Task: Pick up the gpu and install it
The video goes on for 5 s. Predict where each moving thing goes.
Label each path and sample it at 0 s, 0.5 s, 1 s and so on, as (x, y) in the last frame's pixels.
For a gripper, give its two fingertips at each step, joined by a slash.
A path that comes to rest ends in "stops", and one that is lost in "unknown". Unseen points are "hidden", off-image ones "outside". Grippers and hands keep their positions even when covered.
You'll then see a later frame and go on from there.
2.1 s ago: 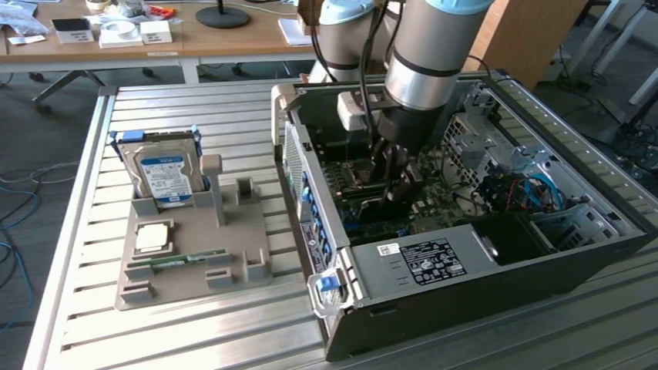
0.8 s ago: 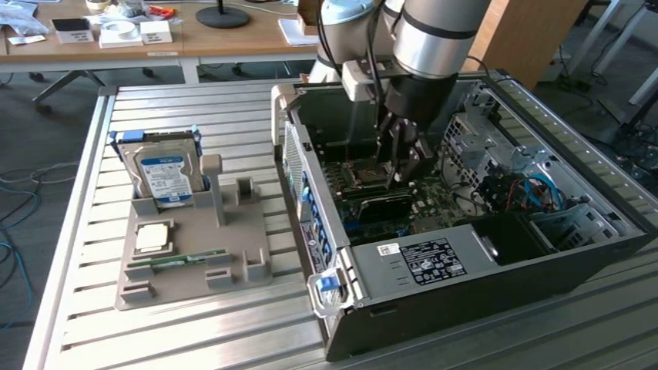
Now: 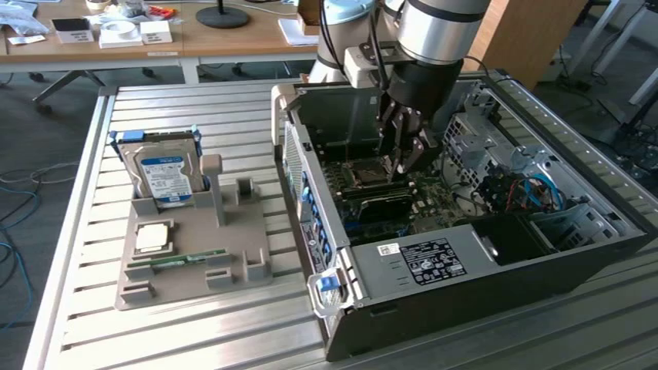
gripper: (384, 155)/(396, 179) (384, 154)/(396, 178) (384, 153)/(396, 178) (384, 154)/(396, 178) (386, 158)/(394, 175) (388, 163)/(391, 171) (390, 166)/(390, 167) stops

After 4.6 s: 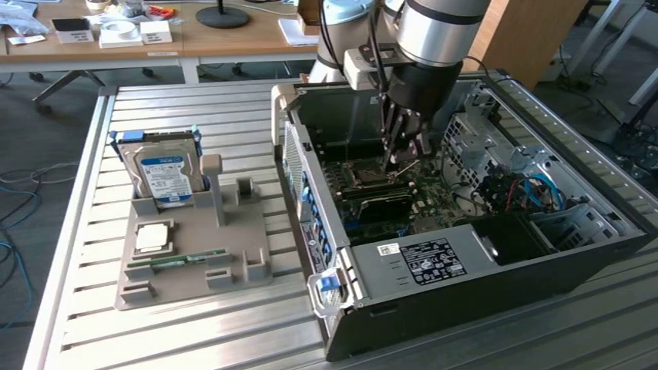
gripper: (389, 166)/(389, 167) (388, 170)/(388, 171) (388, 170)/(388, 170) (387, 169)/(387, 169) (385, 172)/(385, 173) (384, 176)/(384, 176) (384, 176)/(384, 176) (383, 178)/(383, 179) (382, 181)/(382, 182) stops

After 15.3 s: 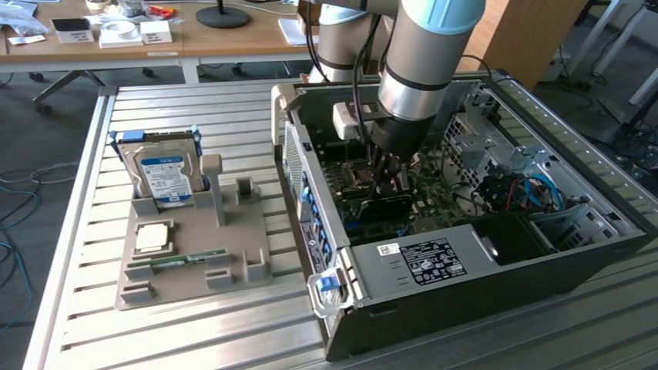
gripper: (376, 195)/(376, 196) (376, 196)/(376, 196) (376, 196)/(376, 196) (376, 196)/(376, 196) (376, 196)/(376, 196) (376, 196)/(376, 196) (377, 194)/(377, 194) (378, 189)/(378, 189) (380, 182)/(380, 183) (382, 174)/(383, 174) (385, 166)/(385, 166)

